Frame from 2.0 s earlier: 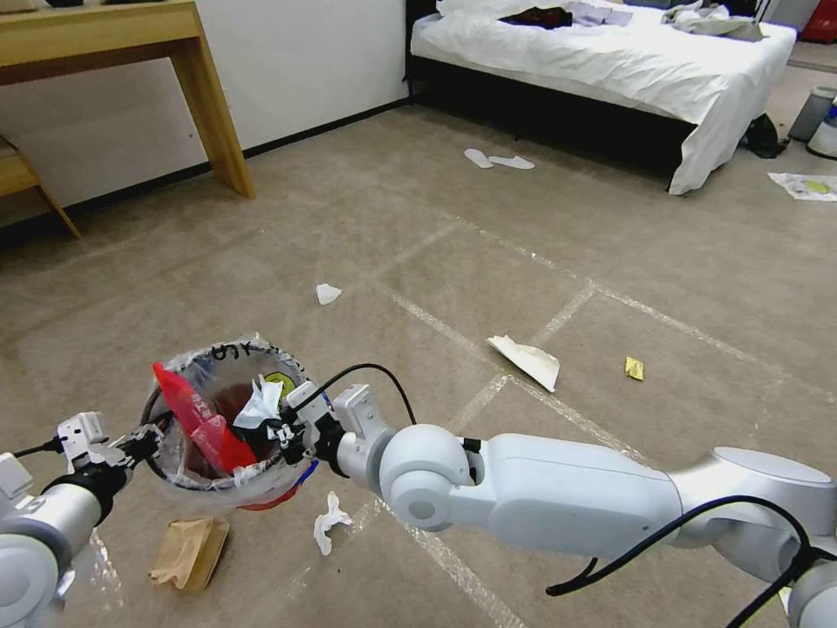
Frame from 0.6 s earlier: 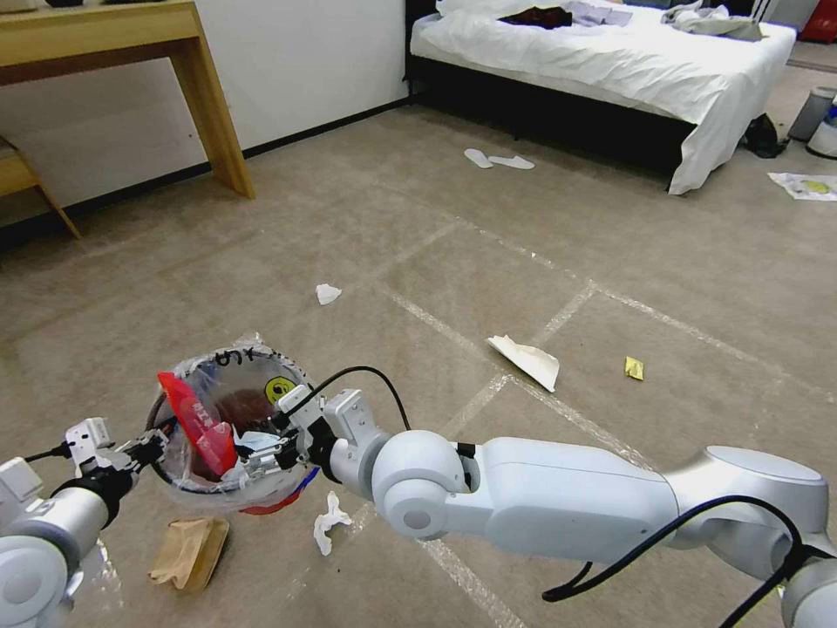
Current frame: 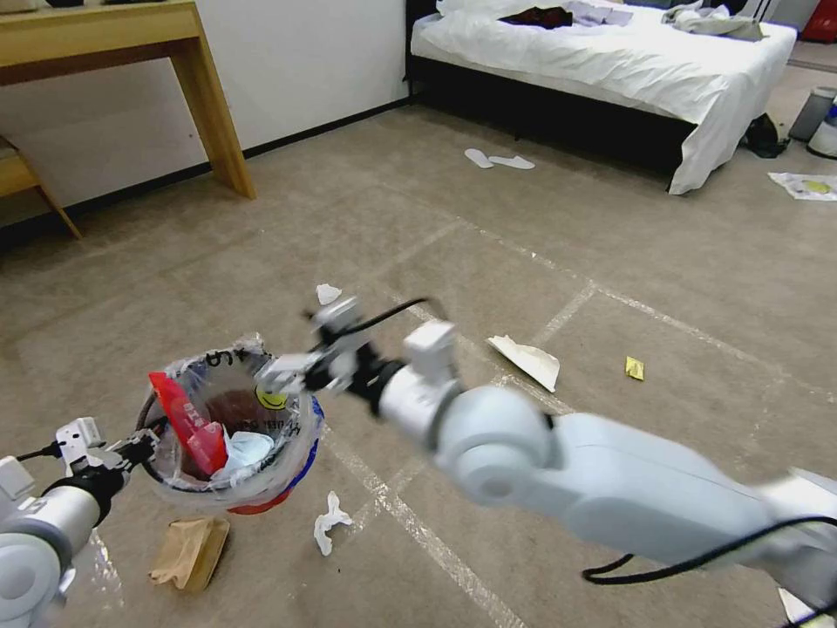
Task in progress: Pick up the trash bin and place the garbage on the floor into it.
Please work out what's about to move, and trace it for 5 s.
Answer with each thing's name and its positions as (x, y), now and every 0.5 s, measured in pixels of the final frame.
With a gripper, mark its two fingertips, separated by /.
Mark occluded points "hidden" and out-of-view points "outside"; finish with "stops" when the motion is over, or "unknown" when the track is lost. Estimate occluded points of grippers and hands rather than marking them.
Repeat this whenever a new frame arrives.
trash bin with plastic liner: (230, 428) (218, 428) (212, 430) (218, 427) (218, 426) (212, 429) (205, 431) stops
light blue face mask: (243, 455) (233, 455) (227, 456) (233, 454) (234, 454) (228, 456) (222, 459) stops
white paper bag: (527, 361) (527, 361) (527, 361) (527, 361) (527, 363) (528, 366) (529, 370) (537, 399) (548, 437) (556, 464) (562, 487)
robot's left gripper: (163, 422)/(165, 421) (146, 423)/(148, 422) (140, 426)/(142, 425) (151, 423)/(153, 422) (143, 422)/(145, 421) (137, 427)/(139, 426) (136, 431)/(137, 430) stops
robot's right gripper: (304, 319)/(237, 354) (521, 192)/(461, 199) (695, 214)/(619, 220) (778, 283)/(692, 275) (771, 307)/(687, 297) (757, 312)/(677, 302) (743, 312)/(665, 303) (741, 314)/(664, 305) (738, 315)/(661, 306) stops

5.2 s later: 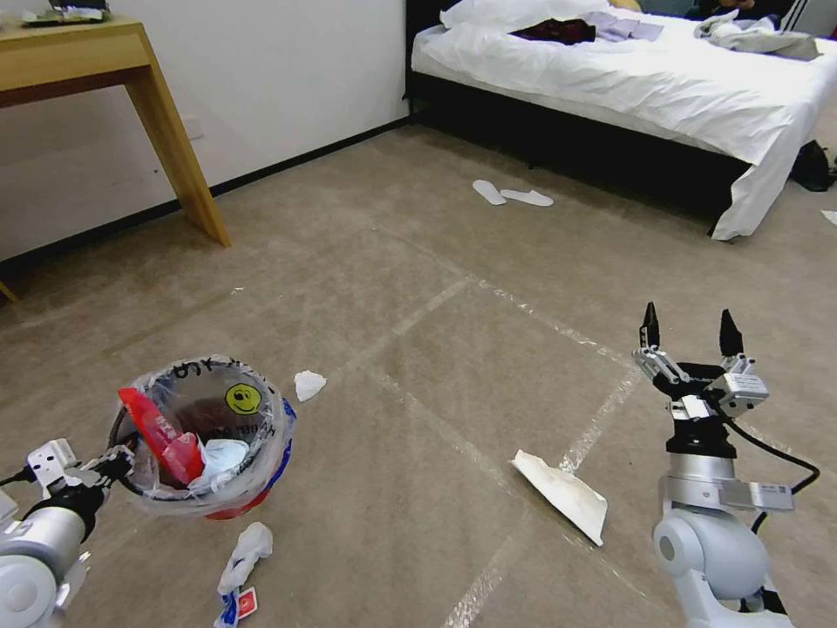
trash bin with plastic liner: (201, 436) (197, 438) (197, 441) (194, 446) (182, 449) (176, 450) (176, 452) (179, 453) (180, 452) stops
light blue face mask: (220, 463) (216, 464) (214, 466) (211, 470) (201, 473) (196, 475) (196, 476) (198, 476) stops
white paper bag: (564, 496) (564, 496) (564, 496) (564, 496) (564, 496) (564, 496) (564, 496) (564, 496) (573, 495) (585, 495) (565, 434)
robot's left gripper: (133, 437)/(134, 436) (129, 439)/(131, 438) (130, 443)/(131, 441) (126, 449)/(127, 447) (114, 454)/(116, 453) (104, 458)/(106, 457) (104, 461)/(106, 460) (109, 460)/(111, 458) (106, 460)/(108, 459) (109, 459)/(111, 457) (113, 456)/(115, 455)
robot's right gripper: (727, 317)/(652, 308) (690, 403)/(635, 374) (647, 512)/(592, 490) (629, 494)/(583, 508) (586, 487)/(549, 510) (572, 488)/(538, 512) (559, 464)/(527, 487) (568, 471)/(538, 493) (556, 478)/(543, 487) (564, 484)/(562, 485) (548, 433)/(548, 433)

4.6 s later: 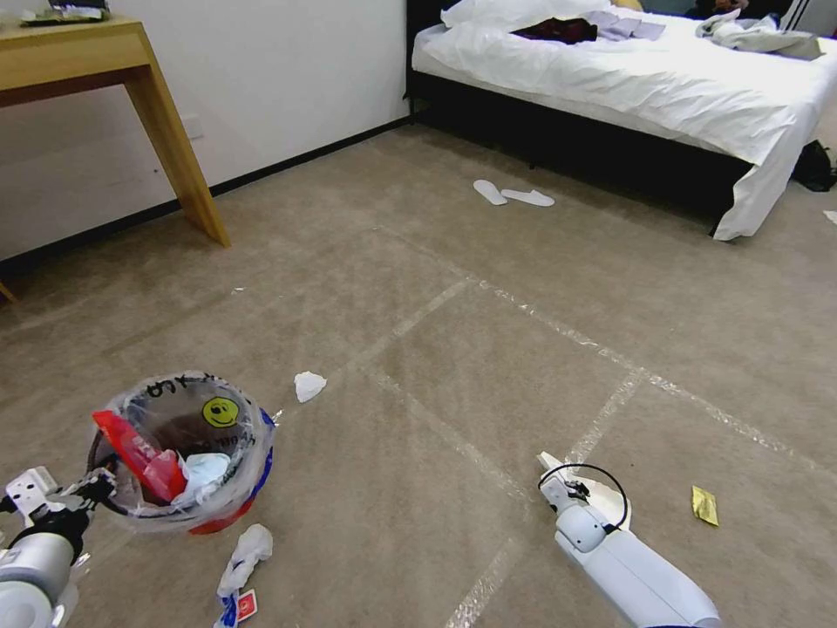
trash bin with plastic liner: (182, 451) (192, 447) (229, 438) (246, 439) (263, 439) (262, 437) (254, 435) (254, 433) stops
light blue face mask: (201, 476) (211, 472) (246, 464) (262, 464) (278, 463) (275, 461) stops
white paper bag: (587, 495) (539, 397) (407, 209) (328, 234) (249, 260) (252, 300) (273, 333) (268, 355) (261, 370) (247, 371) (234, 367)
robot's left gripper: (111, 459)/(113, 458) (119, 454)/(121, 452) (158, 441)/(160, 440) (191, 429)/(193, 428) (208, 428)/(210, 427) (194, 427)/(195, 426) stops
robot's right gripper: (565, 482)/(564, 483) (523, 394)/(523, 394) (400, 212)/(400, 212) (229, 205)/(229, 206) (197, 236)/(197, 236) (247, 308)/(246, 308) (272, 342)/(272, 343) (257, 360)/(257, 361) (262, 377)/(262, 378) (236, 370)/(236, 370) (225, 369)/(225, 369)

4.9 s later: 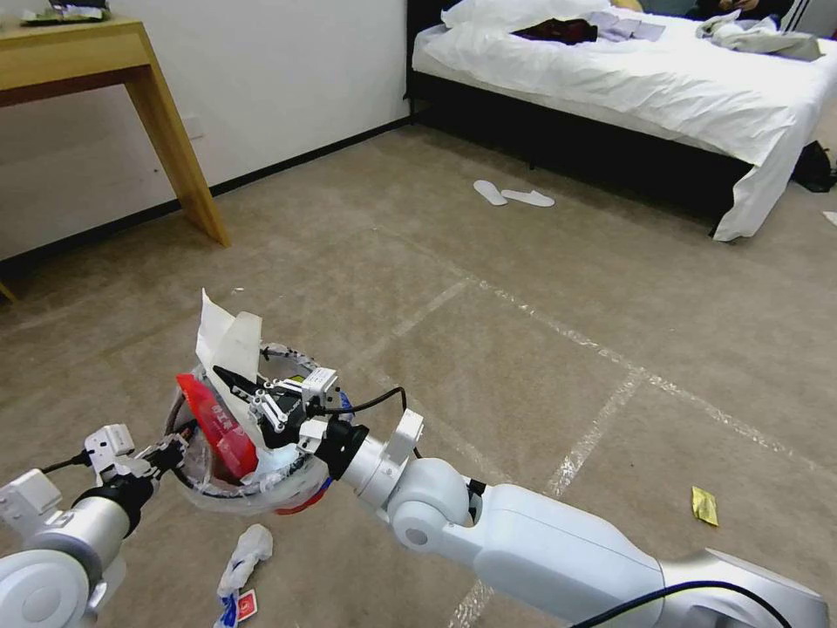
trash bin with plastic liner: (259, 429) (258, 428) (257, 427) (257, 427) (258, 428) (257, 429) (254, 431) (239, 433) (220, 438) (214, 434) (209, 432)
light blue face mask: (273, 458) (273, 458) (272, 458) (272, 458) (271, 460) (272, 462) (269, 464) (253, 466) (235, 472) (231, 469) (228, 467)
white paper bag: (233, 365) (240, 375) (247, 384) (249, 390) (238, 395) (224, 405) (221, 407) (208, 411) (191, 417) (184, 415) (179, 413)
robot's left gripper: (192, 425)/(193, 423) (191, 423)/(193, 422) (191, 421)/(192, 420) (189, 423)/(190, 422) (191, 424)/(193, 423) (190, 426)/(192, 425) (191, 428)/(193, 427) (169, 430)/(171, 429) (154, 438)/(156, 437) (140, 434)/(142, 432) (141, 433)/(142, 432)
robot's right gripper: (224, 370)/(224, 370) (236, 373)/(236, 374) (246, 381)/(246, 381) (243, 383)/(239, 386) (259, 370)/(226, 395) (274, 358)/(222, 399) (289, 324)/(236, 361) (532, 186)/(473, 202) (699, 245)/(623, 250) (732, 308)/(650, 307) (719, 321)/(641, 319)

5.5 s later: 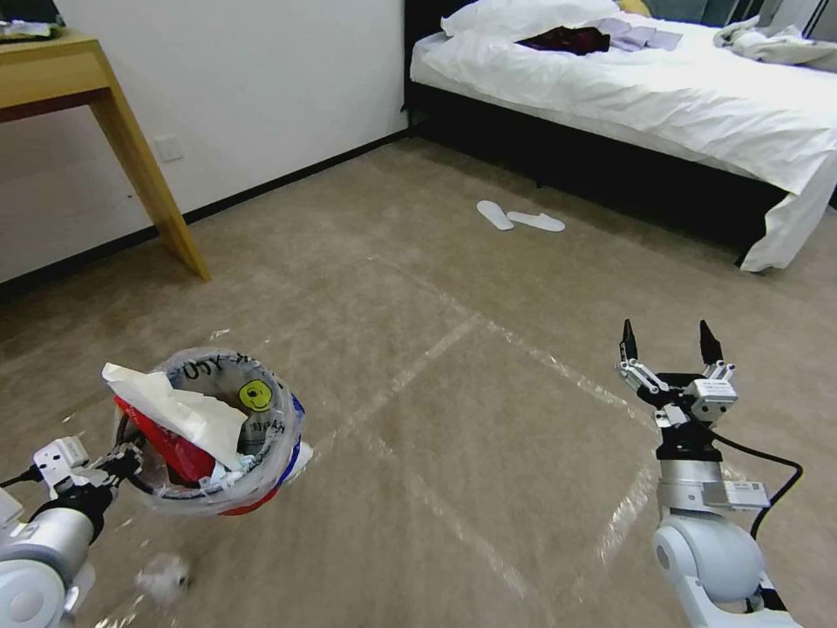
robot's right gripper: (705, 326)/(629, 324) (693, 328)/(620, 326) (688, 327)/(616, 326) (680, 326)/(609, 326) (673, 324)/(604, 323) (663, 323)/(596, 323) (663, 321)/(596, 322) (662, 322)/(595, 322) (659, 322)/(592, 322) (652, 322)/(586, 323) (650, 322)/(584, 323)

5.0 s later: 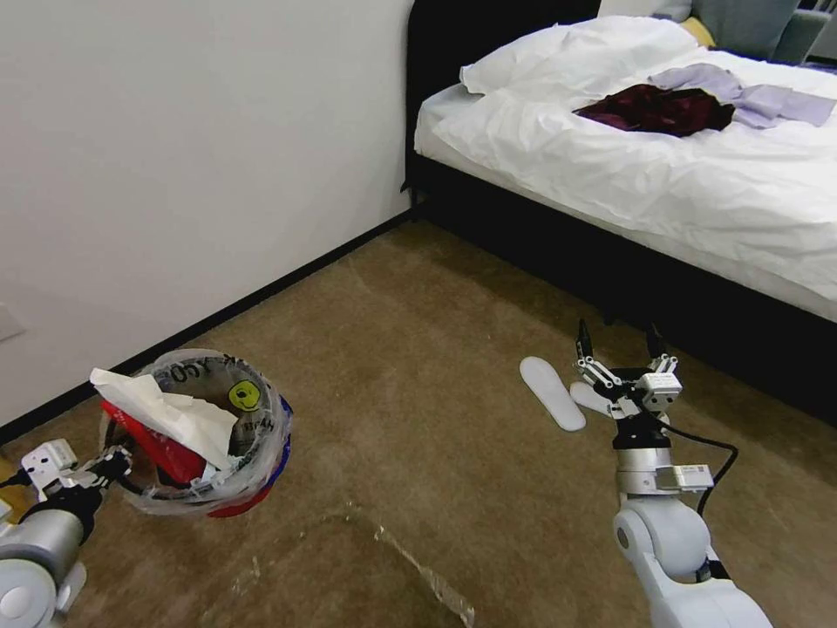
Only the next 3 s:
robot's left gripper: (130, 436)/(131, 435) (131, 437)/(133, 436) (131, 437)/(133, 435) (132, 433)/(134, 432) (137, 425)/(139, 424) stops
robot's right gripper: (650, 322)/(584, 323) (653, 325)/(586, 326) (656, 327)/(589, 327) (657, 329)/(590, 329) (660, 339)/(592, 338) (682, 347)/(613, 342) (723, 348)/(647, 338)

